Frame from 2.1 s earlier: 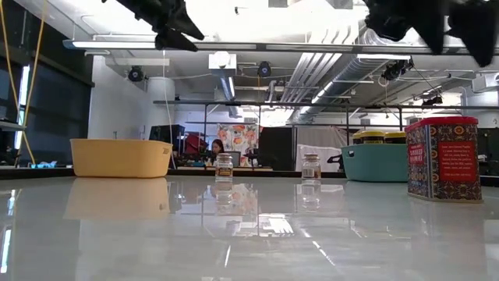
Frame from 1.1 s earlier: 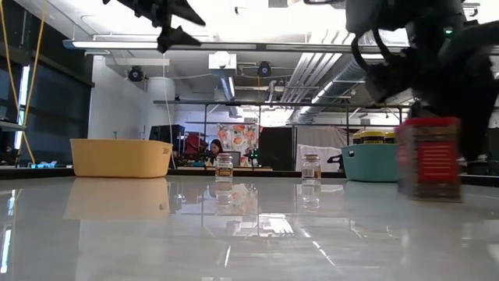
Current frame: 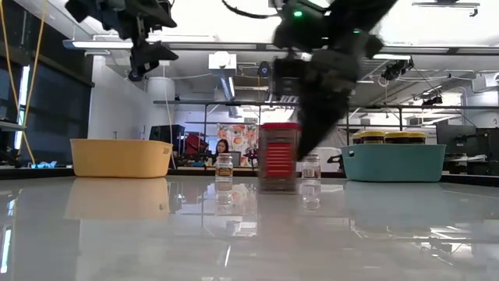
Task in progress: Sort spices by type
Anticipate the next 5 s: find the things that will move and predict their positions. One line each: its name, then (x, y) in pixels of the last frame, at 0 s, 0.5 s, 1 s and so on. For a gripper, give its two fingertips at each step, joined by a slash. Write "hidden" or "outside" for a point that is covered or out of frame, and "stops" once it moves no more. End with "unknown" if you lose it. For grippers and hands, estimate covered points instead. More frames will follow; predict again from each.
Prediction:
red patterned smoked paprika tin: (279, 158) (189, 156) (170, 156) (169, 156) (169, 156) (167, 156) (166, 156) (158, 155) (143, 155) (128, 155) (119, 155)
robot's left gripper: (177, 58)/(175, 29) (151, 62)/(150, 33) (140, 74)/(143, 47) (153, 93)/(176, 70) (163, 125)/(196, 116) (156, 115)/(192, 106) (141, 120)/(179, 114) (151, 136)/(188, 130) (141, 138)/(177, 137) (129, 127)/(164, 127) (115, 84)/(145, 81)
robot's right gripper: (298, 162)/(298, 162) (204, 151)/(204, 151) (239, 156)/(239, 156) (318, 140)/(318, 140) (354, 142)/(354, 142) (354, 144)/(354, 144) (349, 142)/(349, 142) (346, 141)/(346, 141) (342, 139)/(342, 139) (338, 137)/(338, 137) (337, 136)/(337, 136)

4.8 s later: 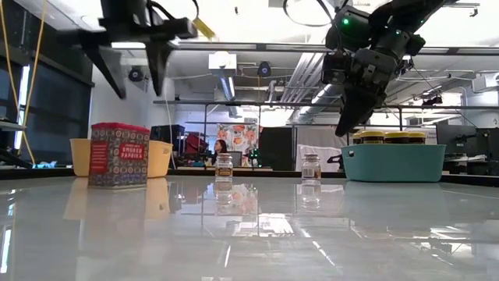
red patterned smoked paprika tin: (119, 155) (119, 155) (119, 155) (119, 155) (119, 155) (119, 155) (119, 155) (119, 155) (121, 155) (146, 95) (141, 125)
robot's left gripper: (126, 100)/(157, 98) (116, 72)/(143, 68) (111, 76)/(147, 69) (115, 112)/(152, 110) (116, 112)/(151, 112) (107, 115)/(143, 108) (106, 125)/(143, 117) (103, 140)/(138, 136) (117, 145)/(135, 143) (142, 89)/(155, 87) (138, 122)/(149, 120)
robot's right gripper: (338, 137)/(338, 137) (333, 134)/(333, 134) (330, 132)/(330, 132) (328, 131)/(328, 131) (327, 131)/(327, 131) (327, 131)/(327, 131) (321, 127)/(321, 127) (319, 127)/(319, 127) (318, 126)/(318, 126) (314, 123)/(314, 123) (303, 120)/(303, 120)

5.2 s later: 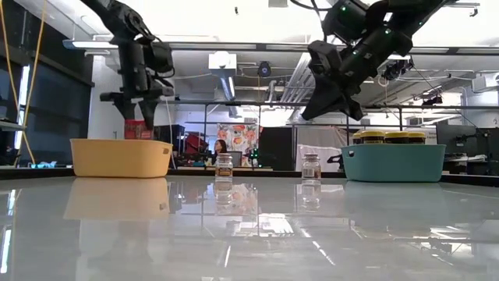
red patterned smoked paprika tin: (139, 137) (130, 144) hidden hidden hidden hidden hidden hidden hidden hidden hidden
robot's left gripper: (135, 129)/(146, 128) (127, 139)/(140, 139) (121, 145)/(142, 147) (130, 124)/(150, 123) (155, 129)/(156, 129) (148, 150)/(148, 150) (136, 150)/(136, 150) (139, 149)/(139, 149) (146, 100)/(146, 100) (43, 71)/(43, 71) outside

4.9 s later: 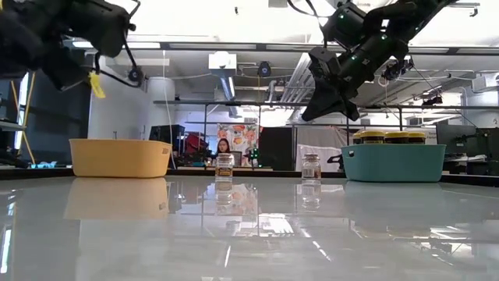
red patterned smoked paprika tin: hidden hidden hidden hidden (90, 155) (120, 156) (128, 157) stops
robot's left gripper: outside outside outside outside (54, 127)/(54, 127) (148, 111)/(148, 111) (120, 96)/(123, 96) (108, 112)/(133, 108) (115, 125)/(145, 121) (121, 126)/(148, 122) (113, 128)/(141, 126)

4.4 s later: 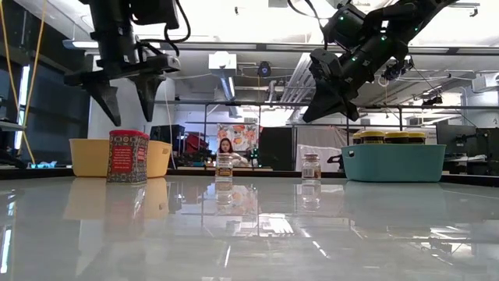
red patterned smoked paprika tin: (128, 157) (128, 157) (128, 157) (128, 157) (128, 157) (130, 157) (133, 157) (135, 157) (137, 157) (145, 157) (152, 158)
robot's left gripper: (120, 126)/(148, 122) (110, 128)/(139, 126) (114, 129)/(141, 126) (116, 130)/(149, 125) (102, 109)/(139, 110) (109, 128)/(148, 129) (113, 137)/(151, 139) (124, 138)/(162, 138) (128, 138)/(163, 137) (141, 138)/(176, 135) (150, 140)/(183, 135)

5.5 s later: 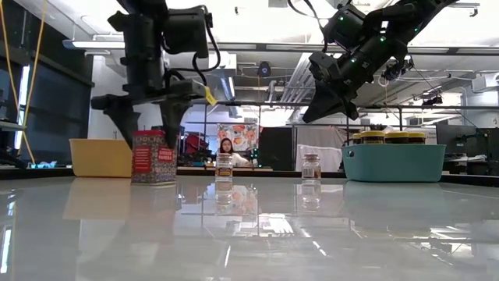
red patterned smoked paprika tin: (154, 158) (153, 156) (159, 108) (152, 130) (138, 143) hidden hidden hidden hidden hidden hidden
robot's left gripper: (136, 152)/(169, 149) (147, 150)/(165, 147) (156, 100)/(168, 99) (149, 130)/(162, 127) (130, 138)/(142, 138) (129, 142)/(151, 143) (151, 122)/(167, 118) (158, 127)/(158, 127) (154, 147)/(154, 147) (137, 147)/(137, 147) (142, 147)/(142, 147)

